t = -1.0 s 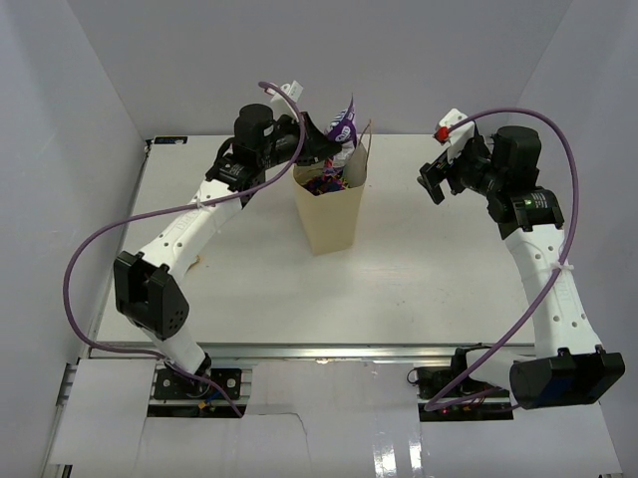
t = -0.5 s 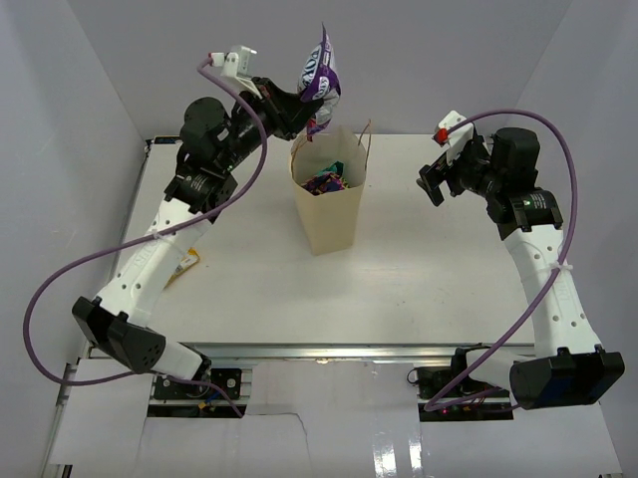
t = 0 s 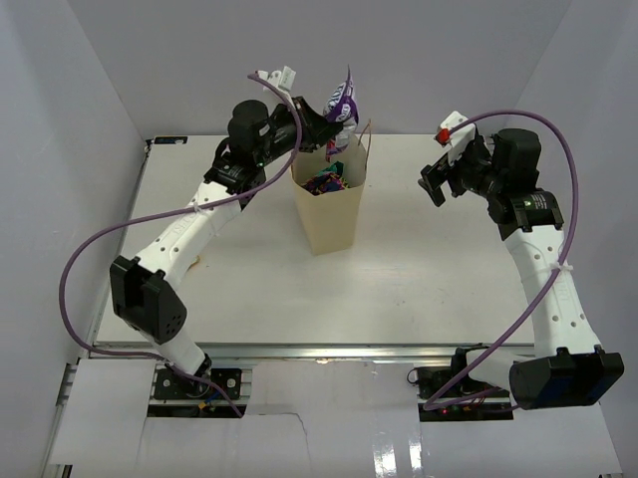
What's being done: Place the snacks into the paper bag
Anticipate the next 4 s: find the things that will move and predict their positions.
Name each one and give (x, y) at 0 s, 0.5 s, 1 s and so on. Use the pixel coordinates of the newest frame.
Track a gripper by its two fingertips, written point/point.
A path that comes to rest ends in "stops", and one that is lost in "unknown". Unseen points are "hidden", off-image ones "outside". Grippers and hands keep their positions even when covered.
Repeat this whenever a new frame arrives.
purple snack packet: (341, 114) (340, 167) stops
yellow snack packet: (180, 268) (180, 268) (180, 268) (179, 269) (176, 267) (193, 230) (240, 154) (314, 119) (310, 168)
robot's left gripper: (339, 124)/(340, 124) (325, 121)/(345, 120) (172, 227)/(198, 205) (166, 257)/(198, 254) (170, 261)/(196, 265) (192, 241)/(192, 241) (240, 149)/(240, 149) (332, 123)/(332, 123) (328, 133)/(353, 138)
robot's right gripper: (419, 180)/(447, 154) (420, 183)/(447, 158) (420, 196)/(446, 172) stops

